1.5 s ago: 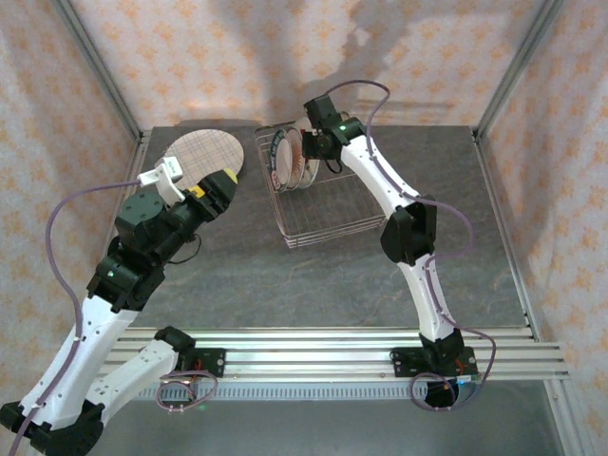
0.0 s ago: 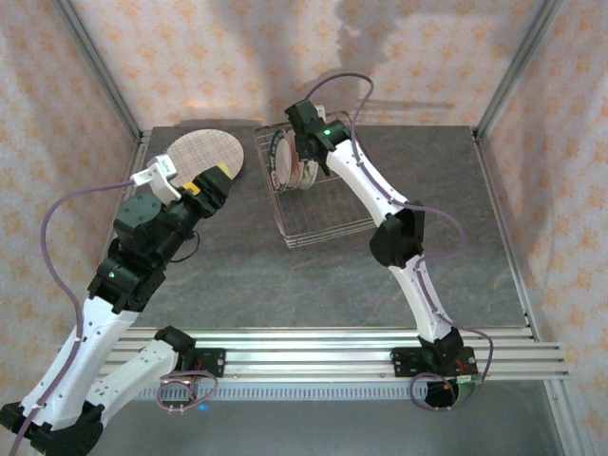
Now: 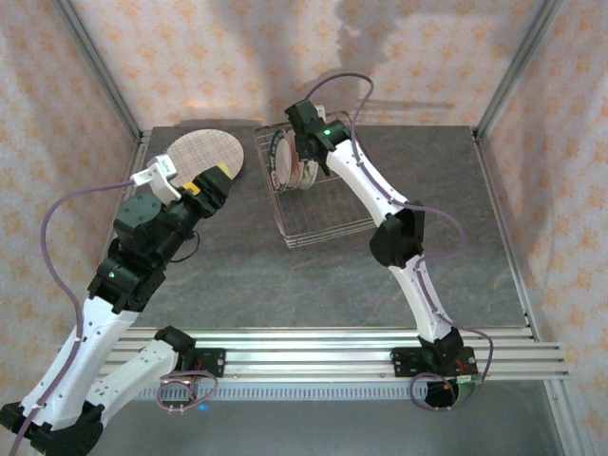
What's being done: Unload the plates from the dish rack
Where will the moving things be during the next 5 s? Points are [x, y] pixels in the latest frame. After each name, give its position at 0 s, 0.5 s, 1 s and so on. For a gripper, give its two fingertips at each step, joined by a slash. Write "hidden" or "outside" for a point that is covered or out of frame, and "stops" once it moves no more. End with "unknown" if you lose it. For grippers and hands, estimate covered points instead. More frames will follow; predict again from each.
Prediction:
white plate with watermelon pattern: [304, 153] [312, 141] [320, 130] [332, 125] [352, 130] [371, 134] [364, 135] [350, 137] [328, 141] [300, 150] [254, 175]
robot's left gripper: [205, 178]/[223, 167] [207, 179]/[225, 168] [207, 178]/[225, 167] [235, 173]/[251, 161] [290, 175]/[300, 160] [332, 170]/[337, 153] [340, 165]/[343, 152] [340, 155]/[340, 153] [332, 161]/[332, 159] [282, 166]/[282, 164] [238, 194]/[238, 191]
robot's right gripper: [315, 146]/[318, 146] [317, 144]/[319, 144] [330, 126]/[332, 126] [356, 110]/[359, 110] [397, 112]/[400, 113] [400, 136]/[402, 138] [392, 140]/[394, 142] [390, 143]/[391, 144] [382, 139]/[395, 150] [362, 135]/[379, 142] [324, 150]/[342, 147]

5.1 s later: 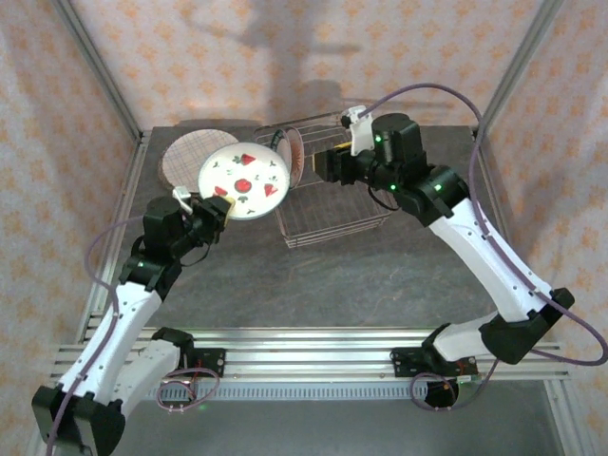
white plate with watermelon pattern: [244, 180] [229, 211] [222, 232] [227, 235] [230, 236] stops
robot's left gripper: [231, 203]/[231, 201] [211, 240]/[212, 237] [215, 251]/[216, 249] [219, 252]/[220, 250] [222, 254]/[223, 252] [223, 254]/[224, 252] [222, 264]/[226, 253] [220, 266]/[227, 251] [220, 268]/[228, 251] [216, 268]/[228, 248] [207, 243]/[221, 221]
robot's right gripper: [316, 156]/[335, 150] [304, 182]/[321, 169] [303, 189]/[319, 174] [302, 190]/[318, 175] [302, 190]/[318, 175] [299, 194]/[314, 179] [299, 197]/[313, 181] [298, 197]/[313, 181] [299, 197]/[315, 182] [304, 167]/[322, 160] [298, 143]/[313, 143]

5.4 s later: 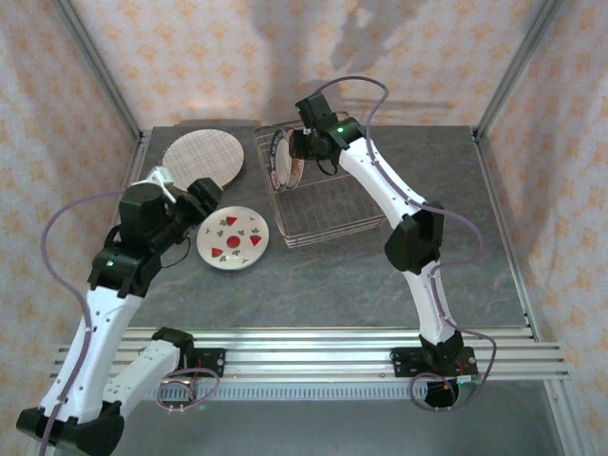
white plate with orange sunburst: [293, 158] [293, 158] [293, 158] [294, 158] [294, 156] [296, 148] [298, 140] [312, 118] [337, 112] [343, 125] [349, 139]
robot's left gripper: [198, 203]/[216, 186] [181, 186]/[203, 173] [180, 185]/[203, 173] [175, 186]/[198, 174] [171, 199]/[196, 188] [165, 202]/[191, 191] [166, 197]/[191, 186] [172, 185]/[194, 173] [225, 180]/[240, 165] [293, 189]/[305, 174] [323, 184]/[332, 170]
robot's right gripper: [295, 148]/[308, 149] [298, 150]/[308, 150] [298, 156]/[304, 156] [302, 155]/[304, 155] [302, 154]/[303, 154] [303, 153]/[303, 153] [310, 140]/[310, 140] [328, 123]/[328, 123] [359, 117]/[359, 117] [376, 138]/[376, 138] [382, 153]/[382, 153]

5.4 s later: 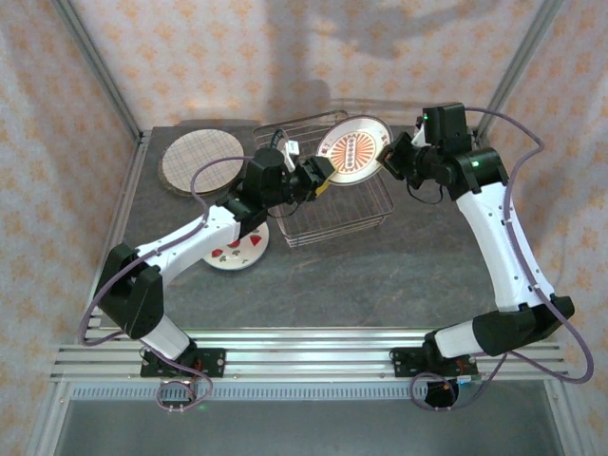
white plate with orange sunburst: [353, 150] [350, 151] [343, 156] [311, 161] [263, 174] [240, 204] [228, 237] [231, 236] stops
robot's left gripper: [330, 177]/[336, 167] [332, 167]/[333, 165] [329, 168]/[330, 167] [293, 174]/[294, 172] [247, 187]/[248, 185] [222, 225]/[222, 224] [218, 252]/[218, 251] [221, 249]/[222, 248] stops
robot's right gripper: [380, 159]/[380, 159] [377, 164]/[377, 165] [372, 161]/[382, 171] [365, 157]/[379, 166] [334, 160]/[350, 160] [307, 193]/[324, 182] [303, 205]/[320, 188] [301, 207]/[317, 190] stops

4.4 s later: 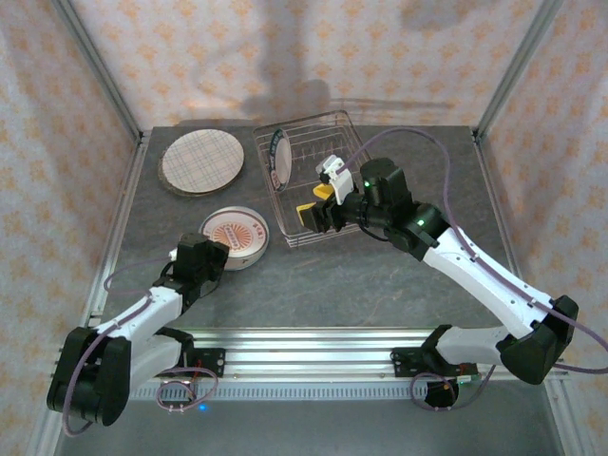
robot's left gripper: [225, 249]/[225, 248] [225, 250]/[226, 248] [225, 249]/[227, 245] [223, 252]/[228, 241] [223, 255]/[228, 244] [222, 258]/[228, 247] [220, 262]/[226, 250] [218, 264]/[224, 252] [209, 263]/[220, 247] [200, 244]/[213, 225] [201, 221]/[216, 206]
robot's right gripper: [299, 209]/[314, 193] [298, 210]/[314, 193] [298, 209]/[314, 192] [298, 209]/[314, 193] [298, 209]/[314, 192] [297, 208]/[313, 192] [297, 208]/[313, 192] [296, 208]/[312, 192] [297, 192]/[316, 180] [286, 162]/[302, 160] [276, 160]/[291, 159]

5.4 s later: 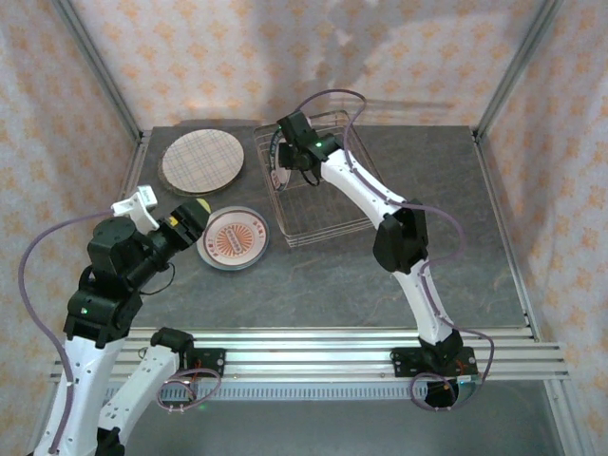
white plate with green lettered rim: [280, 160] [279, 159] [278, 159] [278, 156] [280, 149] [292, 125] [312, 127] [333, 138] [342, 144] [335, 150] [327, 156]
robot's left gripper: [190, 214]/[205, 203] [189, 214]/[205, 203] [189, 216]/[205, 205] [189, 216]/[205, 205] [190, 214]/[206, 203] [195, 205]/[210, 194] [210, 195]/[224, 183] [253, 194]/[268, 183] [290, 194]/[302, 182] [298, 186]/[308, 174] [303, 180]/[306, 176]
robot's right gripper: [285, 157]/[297, 157] [284, 159]/[291, 159] [288, 156]/[290, 156] [288, 152]/[290, 152] [292, 152]/[293, 152] [305, 126]/[306, 126] [331, 129]/[332, 129] [352, 144]/[353, 144] [367, 152]/[369, 153] [355, 162]/[356, 163] [348, 167]/[349, 168]

